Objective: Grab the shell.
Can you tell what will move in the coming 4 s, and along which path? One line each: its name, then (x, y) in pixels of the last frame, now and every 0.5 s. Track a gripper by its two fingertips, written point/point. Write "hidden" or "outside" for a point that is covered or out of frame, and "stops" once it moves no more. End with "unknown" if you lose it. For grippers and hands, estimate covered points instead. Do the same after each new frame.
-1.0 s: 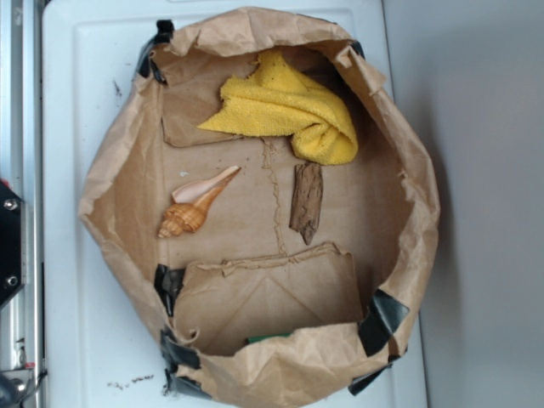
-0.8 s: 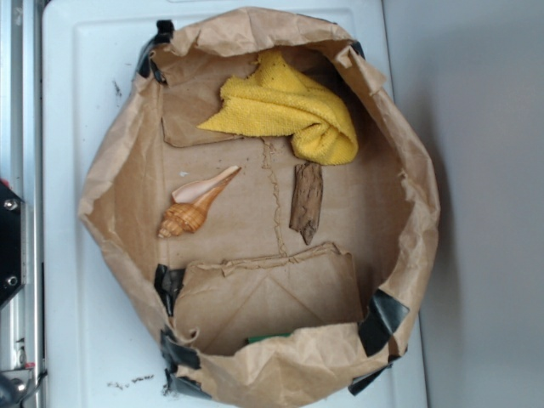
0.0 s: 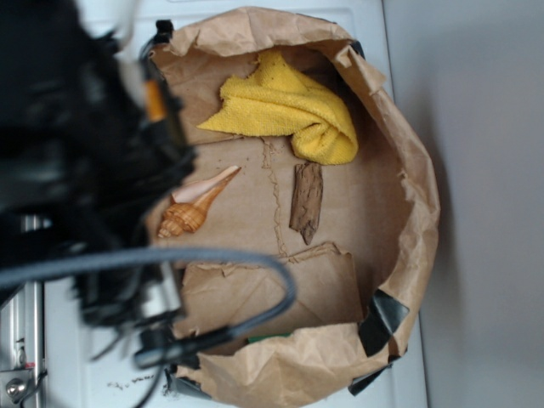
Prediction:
orange spiral seashell: (195, 204) (195, 204) (195, 204) (195, 204) (195, 204) hidden hidden hidden (173, 192)
black robot gripper: (155, 263)/(138, 127) (243, 242)/(221, 135) (261, 229)/(240, 133) (248, 233)/(226, 143) (218, 238)/(196, 155) (213, 235)/(191, 162) (209, 222)/(191, 173) (199, 209)/(185, 174) (188, 202)/(173, 162)

